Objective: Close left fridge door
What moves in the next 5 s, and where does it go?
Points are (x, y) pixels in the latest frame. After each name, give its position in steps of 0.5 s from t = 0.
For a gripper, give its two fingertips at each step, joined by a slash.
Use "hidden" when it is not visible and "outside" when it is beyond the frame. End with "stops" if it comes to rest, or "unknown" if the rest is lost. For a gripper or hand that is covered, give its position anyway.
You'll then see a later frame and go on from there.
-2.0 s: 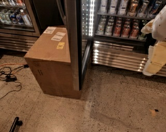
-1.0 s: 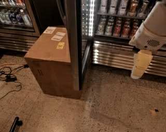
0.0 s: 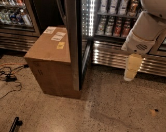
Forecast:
steel-framed glass fridge door: (78, 40) (78, 40) (78, 40) (78, 40) (78, 40) (78, 40) (78, 40) (111, 47) (143, 53) (146, 59) (143, 59)
robot gripper: (128, 80)/(127, 77) (119, 82)/(118, 79) (110, 84)/(109, 81) (107, 86)/(107, 84) (105, 89)/(105, 86) (104, 91)/(104, 88) (103, 94)/(103, 90) stops

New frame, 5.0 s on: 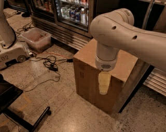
steel-framed glass fridge door: (143, 59) (143, 59) (143, 59) (142, 57) (137, 52) (134, 48) (133, 47) (131, 47) (123, 44) (91, 35) (81, 37)
robot gripper: (103, 94)/(103, 91) (103, 82)/(103, 80) (102, 70)/(102, 67) (101, 62)/(101, 60) (101, 62)/(101, 60) (100, 62)/(100, 60) (100, 61)/(100, 59) (101, 57)/(101, 54) (102, 53)/(102, 51) (102, 53)/(101, 51) (103, 54)/(103, 52)

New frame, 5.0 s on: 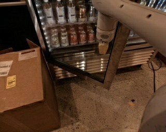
steel-framed glass fridge door: (81, 37) (80, 39) (80, 39) (78, 40) (75, 40) (71, 43) (68, 45) (64, 47) (63, 48) stops
robot gripper: (103, 54)/(103, 52) (102, 54)/(102, 52) (102, 54)/(102, 52) (102, 54)/(102, 52) (103, 54)/(102, 52) (102, 54)/(102, 52) (102, 54)/(102, 52) (98, 57)/(97, 55) (96, 60)/(96, 57) (97, 65)/(97, 62) (101, 77)/(100, 73)

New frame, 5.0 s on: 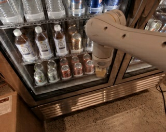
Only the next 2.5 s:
robot gripper: (101, 77)/(100, 73) (102, 83)/(102, 80) (105, 83)/(104, 80) (108, 79)/(105, 77) (108, 78)/(105, 75) (108, 76)/(104, 74)

